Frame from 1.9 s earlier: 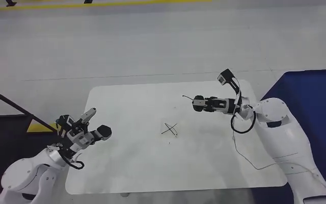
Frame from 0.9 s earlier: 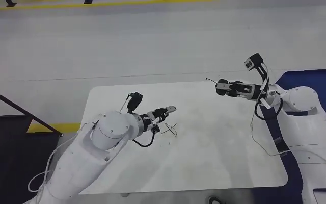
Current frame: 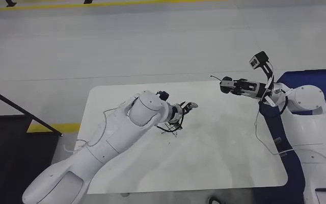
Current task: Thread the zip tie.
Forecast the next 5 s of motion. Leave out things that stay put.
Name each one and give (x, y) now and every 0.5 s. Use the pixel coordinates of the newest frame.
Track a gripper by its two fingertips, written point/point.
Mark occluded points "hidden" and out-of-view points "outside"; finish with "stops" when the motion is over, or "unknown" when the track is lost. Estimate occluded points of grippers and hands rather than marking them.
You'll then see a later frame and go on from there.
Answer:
robot's left gripper: (179, 126)/(198, 104) (174, 131)/(191, 109) (173, 128)/(180, 120) (173, 131)/(180, 123) (170, 130)/(176, 122) (177, 123)/(183, 115) (171, 129)/(176, 122) (166, 131)/(171, 124) stops

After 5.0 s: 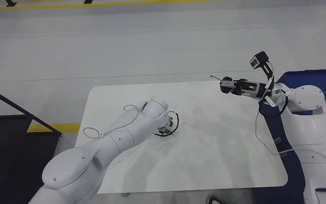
black zip tie: (222, 81) (222, 81) (222, 81) (221, 85) (221, 89) (216, 100) (218, 103) (222, 103) (224, 105) stops
black zip tie: hidden hidden (172, 127) (187, 121) (207, 113) (210, 101) (205, 94) (204, 93) (205, 93) (209, 95) (209, 95)
robot's left gripper: (168, 131)/(171, 126) (170, 127)/(170, 127) (180, 126)/(181, 126) (193, 124)/(193, 124) (217, 110)/(217, 110) (212, 96)/(212, 95) (211, 93)/(210, 93) (205, 92)/(205, 91) (209, 92)/(209, 92) (213, 94)/(213, 94) (213, 95)/(213, 94)
robot's right gripper: (219, 83)/(219, 83) (219, 83)/(219, 83) (219, 83)/(219, 83) (219, 83)/(219, 83) (221, 93)/(221, 93) (214, 106)/(213, 106) (213, 108)/(213, 108) (222, 105)/(222, 105) (222, 108)/(222, 108) stops

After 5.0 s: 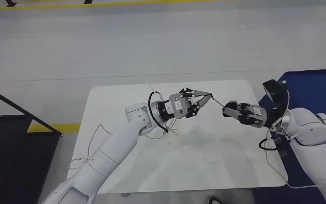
black zip tie: (224, 107) (223, 106) (225, 105) (226, 105) (224, 106) (226, 106) (226, 107) (223, 107) (222, 108) (222, 109) (224, 116)
black zip tie: (209, 95) (208, 92) (207, 93) (206, 94) (203, 93) (204, 96) (202, 96) (199, 92) (197, 90) (196, 93) (199, 100)
robot's left gripper: (213, 95)/(213, 94) (209, 90)/(209, 90) (208, 89)/(208, 89) (205, 91)/(205, 90) (205, 91)/(205, 91) (202, 91)/(202, 91) (207, 98)/(207, 97) (196, 85)/(196, 85) (196, 85)/(196, 85) (197, 87)/(197, 86) (197, 96)/(197, 95)
robot's right gripper: (222, 110)/(222, 110) (221, 108)/(221, 108) (223, 108)/(223, 108) (223, 108)/(223, 108) (222, 108)/(222, 108) (222, 109)/(222, 109) (221, 110)/(221, 110) (220, 111)/(220, 111) (220, 111)/(220, 111) (218, 113)/(218, 113) (226, 123)/(226, 123)

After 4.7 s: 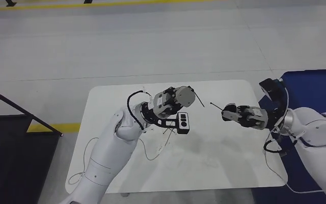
black zip tie: (223, 110) (225, 120) (225, 125) (227, 126) (228, 126) (228, 124) (227, 126) stops
black zip tie: (196, 94) (202, 105) (202, 107) (201, 107) (204, 108) (200, 103) (202, 105) (201, 107) (199, 108) (196, 107) (196, 107)
robot's left gripper: (194, 90)/(194, 90) (198, 96)/(198, 95) (201, 102)/(201, 102) (196, 100)/(197, 100) (204, 103)/(204, 103) (193, 94)/(194, 93) (198, 99)/(198, 98) (198, 103)/(198, 103) (193, 99)/(193, 99) (191, 99)/(191, 98) (189, 99)/(189, 98)
robot's right gripper: (221, 114)/(221, 113) (226, 122)/(226, 122) (230, 128)/(229, 128) (227, 133)/(227, 133) (236, 126)/(235, 126) (235, 124)/(235, 124) (234, 125)/(233, 126) (236, 125)/(236, 126) (234, 128)/(234, 128) stops

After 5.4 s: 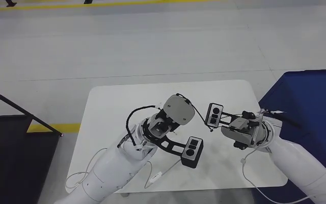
black zip tie: (196, 109) (200, 114) (199, 115) (200, 119) (198, 115) (196, 111) (193, 107) (193, 109) (196, 111) stops
robot's left gripper: (189, 101)/(190, 101) (192, 104)/(192, 104) (194, 108)/(194, 107) (196, 115)/(196, 114) (184, 104)/(184, 103) (188, 98)/(188, 97) (187, 101)/(188, 100) stops
robot's right gripper: (232, 127)/(232, 128) (232, 127)/(232, 127) (233, 124)/(232, 124) (232, 119)/(232, 120) (235, 118)/(235, 118) (236, 125)/(236, 126) (236, 126)/(236, 126) (236, 126)/(235, 127) (236, 126)/(235, 127) (239, 126)/(239, 127) (237, 129)/(237, 129)

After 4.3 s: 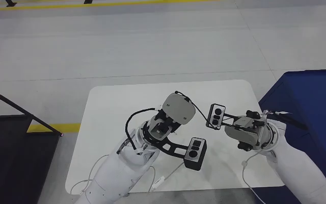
black zip tie: (228, 125) (229, 127) (229, 129) (228, 130) (228, 130) (228, 134) (227, 138) (225, 142) (224, 144) stops
black zip tie: (196, 107) (196, 108) (196, 109) (194, 110) (196, 114) (194, 110) (191, 114) (189, 119) (191, 128) (187, 126) (190, 127)
robot's left gripper: (189, 99)/(189, 98) (188, 101)/(189, 100) (190, 103)/(190, 103) (187, 102)/(187, 102) (189, 106)/(189, 106) (187, 102)/(187, 102) (183, 112)/(184, 112) (181, 111)/(181, 111) (184, 120)/(185, 120) (180, 117)/(180, 117) (184, 120)/(184, 119)
robot's right gripper: (237, 126)/(237, 126) (238, 128)/(238, 129) (238, 129)/(238, 129) (235, 130)/(235, 130) (235, 130)/(235, 130) (236, 133)/(236, 134) (234, 146)/(234, 146) (230, 144)/(230, 145) (230, 144)/(229, 144) (227, 144)/(227, 145) (227, 143)/(227, 144)

